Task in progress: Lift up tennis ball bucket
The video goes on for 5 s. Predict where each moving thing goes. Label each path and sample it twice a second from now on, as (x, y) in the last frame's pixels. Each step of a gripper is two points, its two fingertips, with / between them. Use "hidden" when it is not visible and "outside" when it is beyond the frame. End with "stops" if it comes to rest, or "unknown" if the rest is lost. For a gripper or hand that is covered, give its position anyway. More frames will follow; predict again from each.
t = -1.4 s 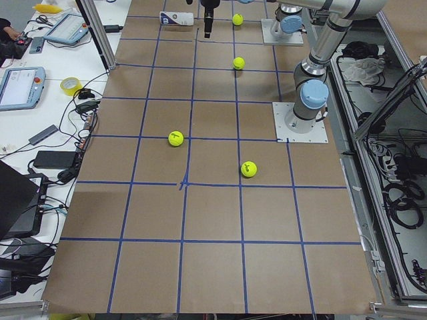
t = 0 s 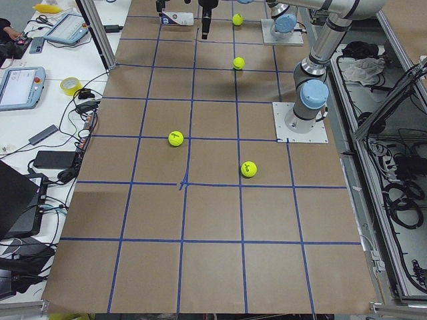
clear tennis ball can with white label: (177, 19) (177, 19) (177, 19) (177, 19) (176, 17) (174, 16) (175, 23) (177, 35) (182, 45) (185, 53) (188, 59)
robot's right gripper: (162, 17)/(165, 9) (163, 20)/(166, 13) (164, 23)/(165, 15) (164, 23)/(165, 16) (164, 24)/(165, 17) (162, 20)/(162, 14) (160, 27)/(158, 20) (166, 46)/(161, 38) (177, 58)/(167, 53) (188, 68)/(176, 66) (195, 73)/(182, 73)

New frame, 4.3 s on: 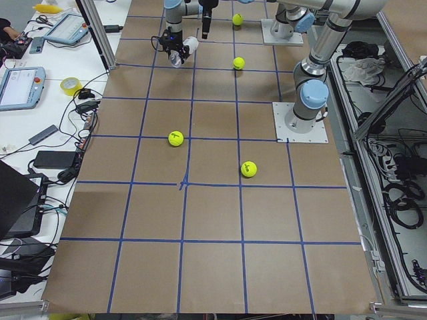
clear tennis ball can with white label: (184, 51) (187, 57) (189, 63) (192, 68) (193, 71) (193, 71) hidden hidden hidden (193, 71) hidden
robot's left gripper: (204, 39)/(205, 26) (204, 39)/(205, 26) (204, 39)/(205, 26) (204, 39)/(205, 26) (203, 39)/(204, 25) (198, 46)/(198, 30) (186, 64)/(187, 46) (187, 80)/(186, 62) (192, 83)/(190, 66) (195, 79)/(193, 63) (194, 73)/(193, 62)
robot's right gripper: (183, 64)/(172, 60) (194, 73)/(181, 72) (196, 75)/(183, 76) (198, 80)/(186, 81) (202, 81)/(186, 81) (196, 70)/(180, 70) (190, 36)/(175, 34) (194, 5)/outside outside outside outside

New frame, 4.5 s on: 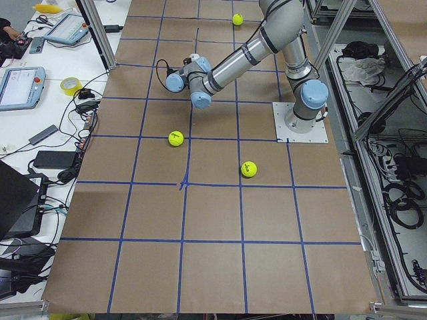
clear tennis ball can with white label: (193, 71) hidden hidden hidden hidden (171, 58) (173, 63) stops
robot's left gripper: (195, 80)/(193, 64) (195, 73)/(193, 62) (189, 61)/(189, 60) (177, 41)/(176, 40) (174, 41)/(174, 40) (174, 46)/(174, 45) (176, 52)/(176, 52) (178, 54)/(179, 53) (178, 54)/(179, 53) (173, 47)/(178, 40) (177, 29)/(185, 21)

